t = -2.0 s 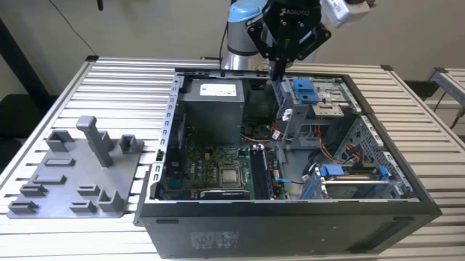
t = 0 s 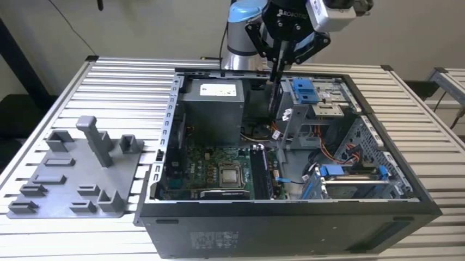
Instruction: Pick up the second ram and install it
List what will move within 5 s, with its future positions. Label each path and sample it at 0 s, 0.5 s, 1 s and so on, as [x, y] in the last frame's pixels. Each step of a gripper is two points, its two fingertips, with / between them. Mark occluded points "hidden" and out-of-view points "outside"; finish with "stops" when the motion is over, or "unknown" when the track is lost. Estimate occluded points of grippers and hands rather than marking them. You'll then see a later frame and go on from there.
RAM stick: [277, 83] [276, 83] [276, 83] [276, 84] [277, 86] [277, 90] [277, 95] [277, 100] [276, 106] [276, 112] [275, 118]
gripper: [276, 79]/[274, 79] [276, 80]/[273, 79] [276, 80]/[273, 79] [276, 81]/[273, 80] [275, 83]/[273, 82] [275, 85]/[273, 85] [274, 89]/[272, 89] [274, 93]/[272, 93] [275, 101]/[272, 101] [274, 107]/[272, 107] [274, 110]/[272, 110]

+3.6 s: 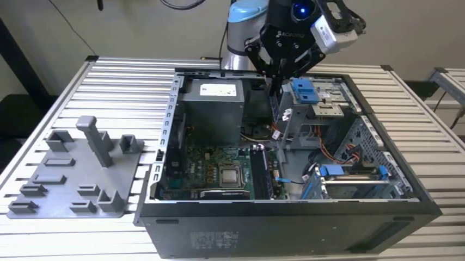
RAM stick: [277, 101] [276, 107] [276, 113] [275, 119] [275, 120] [275, 120] [275, 123] [274, 126] [273, 129] [272, 133] [269, 138]
gripper: [274, 94]/[272, 94] [275, 103]/[272, 103] [274, 108]/[272, 108] [274, 110]/[272, 110] [274, 110]/[271, 110] [274, 111]/[271, 111] [273, 112]/[271, 112] [273, 116]/[271, 116] [272, 118]/[270, 118] [269, 121]/[267, 121] [268, 126]/[266, 126]

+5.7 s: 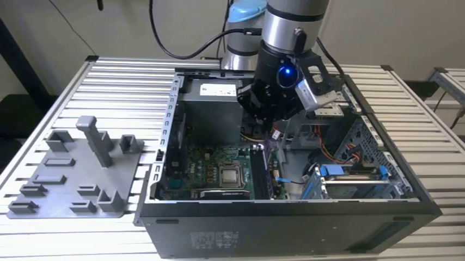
RAM stick: [267, 144] [266, 146] [266, 148] [265, 150] [264, 152] [264, 153] [263, 155] [262, 158] [261, 161] [260, 165] [260, 167]
gripper: [266, 131]/[264, 131] [266, 134]/[264, 134] [265, 135]/[263, 135] [265, 138]/[263, 138] [264, 139]/[262, 139] [264, 139]/[262, 139] [264, 142]/[262, 142] [263, 145]/[261, 145] [261, 148]/[259, 148] [260, 152]/[258, 152] [260, 155]/[258, 155]

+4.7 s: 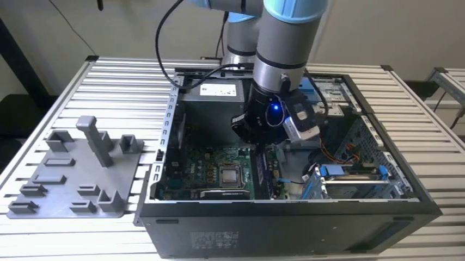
RAM stick: [260, 165] [260, 168] [259, 170] [258, 173] stops
gripper: [260, 153]/[258, 153] [260, 157]/[258, 157] [259, 159]/[257, 158] [259, 160]/[257, 160] [259, 163]/[257, 162] stops

